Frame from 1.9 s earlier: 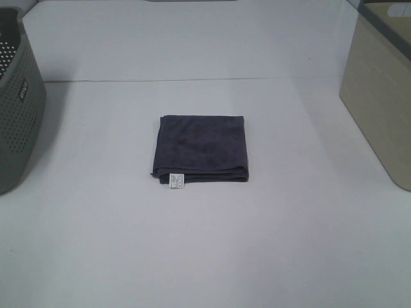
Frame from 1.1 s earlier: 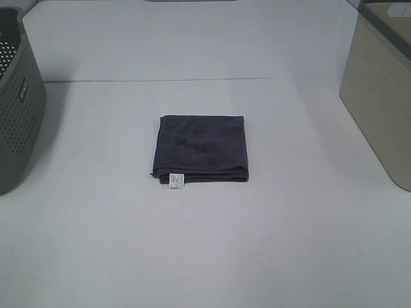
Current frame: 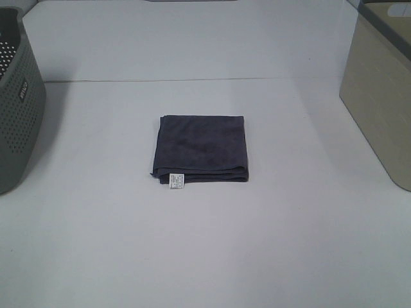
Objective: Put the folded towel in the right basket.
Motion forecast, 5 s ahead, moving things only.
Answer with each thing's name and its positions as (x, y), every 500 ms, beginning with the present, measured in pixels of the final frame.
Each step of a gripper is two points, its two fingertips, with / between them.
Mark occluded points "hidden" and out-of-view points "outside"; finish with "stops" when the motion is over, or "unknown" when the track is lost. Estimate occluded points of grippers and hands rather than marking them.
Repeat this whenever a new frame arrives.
dark grey folded towel: (201, 150) (201, 150) (201, 150) (201, 150) (201, 150) (201, 150) (201, 150) (198, 149) (187, 149) (176, 149) (174, 150)
black robot gripper: outside outside outside outside outside outside outside (248, 91)/(294, 112) (227, 113)/(257, 127) (207, 135)/(221, 142) (198, 146)/(202, 149)

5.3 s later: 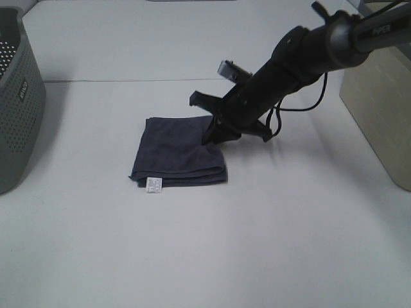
dark grey folded towel: (180, 153) (276, 47) (407, 14) hidden hidden hidden hidden hidden hidden hidden hidden
black robot gripper: (203, 143)/(207, 146) (280, 17)/(283, 20) outside outside outside outside outside outside outside outside outside

